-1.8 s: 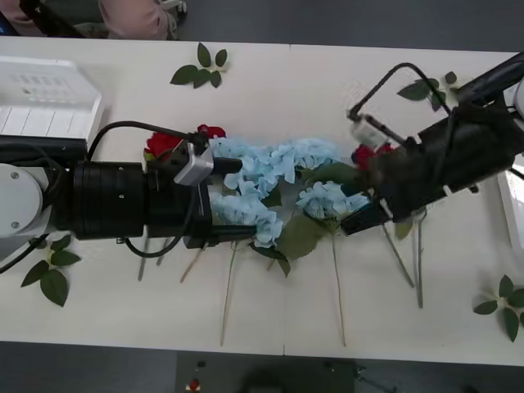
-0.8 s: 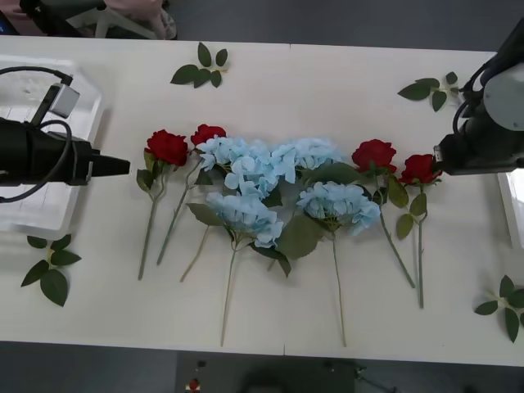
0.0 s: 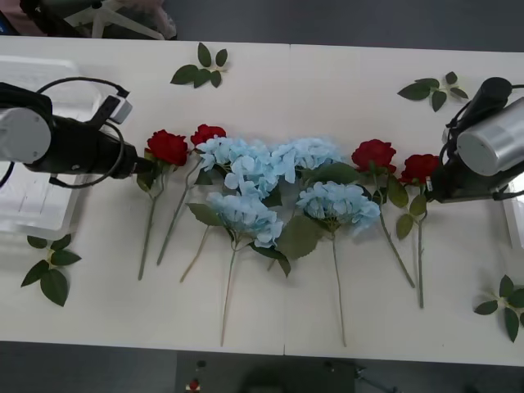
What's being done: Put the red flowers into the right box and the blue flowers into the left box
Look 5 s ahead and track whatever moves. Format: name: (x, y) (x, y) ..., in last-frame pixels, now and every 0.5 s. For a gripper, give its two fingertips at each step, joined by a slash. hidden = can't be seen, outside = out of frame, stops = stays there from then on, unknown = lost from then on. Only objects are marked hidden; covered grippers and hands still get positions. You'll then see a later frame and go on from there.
red rose: (160, 190) (160, 190) (149, 170) (138, 150) (128, 129) (191, 112) (254, 95) (318, 78) (324, 76) (330, 75) (330, 75)
red rose: (418, 213) (418, 213) (451, 173) (484, 133) (517, 93) hidden hidden hidden hidden hidden hidden
robot's left gripper: (154, 166)/(123, 149) (182, 190)/(154, 172) (172, 185)/(161, 177) (164, 179)/(164, 179) (132, 122)/(131, 121) (216, 58)/(215, 58) (305, 64)/(305, 64) (322, 55)/(322, 55) (335, 47)/(334, 47) stops
robot's right gripper: (429, 199)/(476, 194) (417, 210)/(462, 205) (413, 200)/(432, 199) (432, 186)/(433, 186) outside outside outside (508, 122)/outside (454, 89)/(489, 96) (396, 140)/(421, 132) (346, 160)/(367, 135)

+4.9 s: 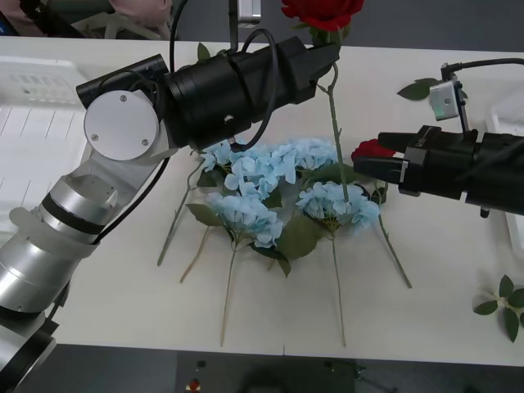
red rose: (330, 75) (330, 75) (327, 75) (323, 74) (325, 73) (329, 72) (416, 69) hidden hidden hidden (517, 151)
robot's left gripper: (335, 47)/(334, 47) (335, 47)/(334, 47) (335, 46)/(334, 47) (335, 46)/(334, 46) (335, 46)/(334, 47) (353, 42)/(319, 50) (346, 40)/(310, 49) (178, 115)/(153, 122) (196, 169)/(165, 161) (207, 177)/(187, 167) (197, 171)/(197, 171)
robot's right gripper: (354, 160)/(375, 138) (306, 178)/(328, 147) (272, 186)/(297, 152) (260, 172)/(271, 159) (265, 163)/(265, 163) (266, 164)/(266, 163) (373, 159)/(374, 159) outside outside outside outside

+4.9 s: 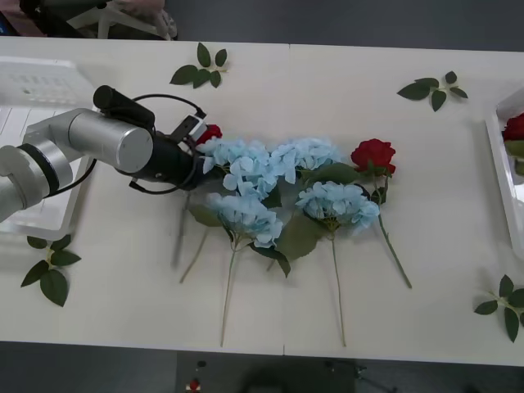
red rose: (195, 183) (187, 133) (248, 70) (338, 74) (365, 75) (375, 73) stops
robot's left gripper: (197, 172)/(197, 172) (184, 124)/(184, 124) (223, 5)/(223, 5) (345, 55)/(345, 55) (382, 42)/(382, 42) (382, 36)/(382, 36) stops
robot's right gripper: outside (477, 193)/(516, 186) (422, 201)/(459, 192) (369, 193)/(399, 187) (357, 197)/(383, 195) (376, 195)/(376, 195) (396, 163)/(397, 163) outside outside outside outside

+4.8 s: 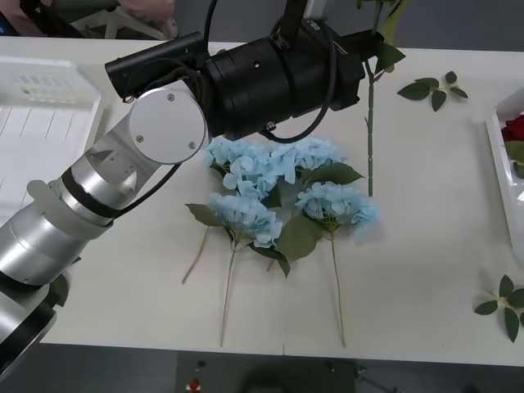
red rose: (377, 72) (377, 72) (377, 72) (377, 72) (376, 70) (370, 65) (375, 68) (384, 71) (460, 88) hidden hidden
robot's left gripper: (380, 36)/(380, 35) (380, 36)/(380, 35) (380, 36)/(380, 35) (380, 36)/(380, 35) (380, 36)/(380, 35) (380, 36)/(380, 35) (384, 39)/(376, 32) (400, 52)/(362, 21) (376, 13)/(333, 1) (227, 132)/(204, 112) (197, 197)/(178, 169)
robot's right gripper: outside (499, 114)/outside (469, 92)/(496, 100) (393, 148)/(411, 131) (316, 166)/(337, 140) (299, 158)/(308, 148) (306, 155)/(306, 154) (306, 155)/(307, 154) (387, 160)/(387, 160) outside outside

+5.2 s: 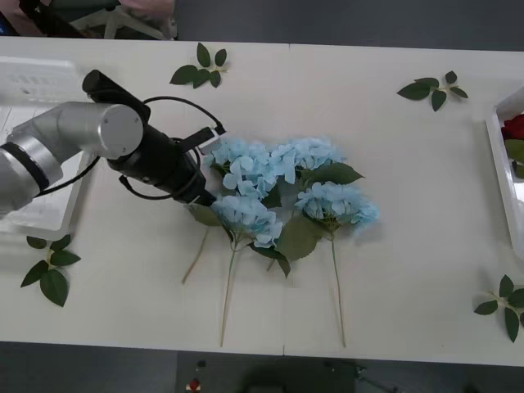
blue hydrangea: (232, 188) (232, 188) (232, 188) (232, 188) (232, 188) (233, 188) (211, 158) (136, 120) (37, 133) (38, 138) (38, 138)
blue hydrangea: (330, 236) (330, 236) (330, 236) (330, 236) (330, 236) (330, 236) (330, 236) (330, 236) (331, 237) (338, 187) (334, 126)
robot's left gripper: (216, 200)/(199, 170) (220, 198)/(210, 180) (213, 191)/(210, 188) (217, 200)/(204, 179) (229, 204)/(214, 180) (231, 197)/(231, 196) (225, 180)/(225, 180) (25, 85)/(25, 85) (3, 138)/outside (67, 117)/(45, 87) (178, 130)/(152, 116)
robot's right gripper: outside outside outside (444, 176)/(468, 176) (392, 214)/(423, 208) (349, 245)/(380, 234) (318, 253)/(348, 241) (311, 250)/(335, 241) (326, 248)/(326, 248) (333, 201)/(334, 201) (343, 147)/(344, 146)

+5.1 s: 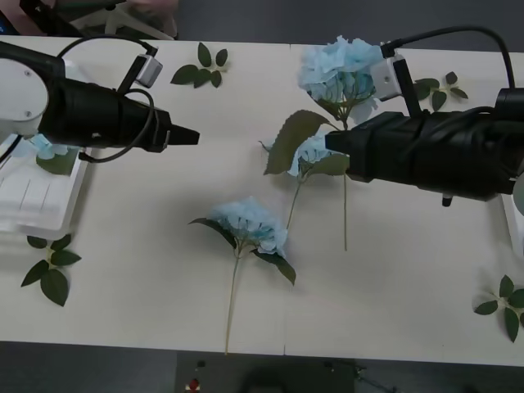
blue hydrangea: (333, 114) (309, 90) (300, 71) (309, 69) (305, 68) (282, 66) (92, 78) (25, 124) (18, 154) (20, 188) (20, 188)
robot's left gripper: (197, 137)/(171, 125) (276, 144)/(254, 132) (247, 169)/(236, 145) (305, 170)/(293, 157) (298, 160)/(298, 160) (264, 146)/(264, 146) (29, 148)/(29, 148) outside outside (55, 140)/(38, 108) (185, 162)/(161, 146)
robot's right gripper: (326, 138)/(327, 138) (277, 114)/(277, 114) (287, 85)/(287, 85) (286, 83)/(287, 83) (286, 83)/(286, 83) (274, 79)/(297, 86) (293, 131)/(316, 132) (303, 175)/(336, 177) (278, 178)/(314, 178) (286, 190)/(320, 191) (272, 195)/(303, 197)

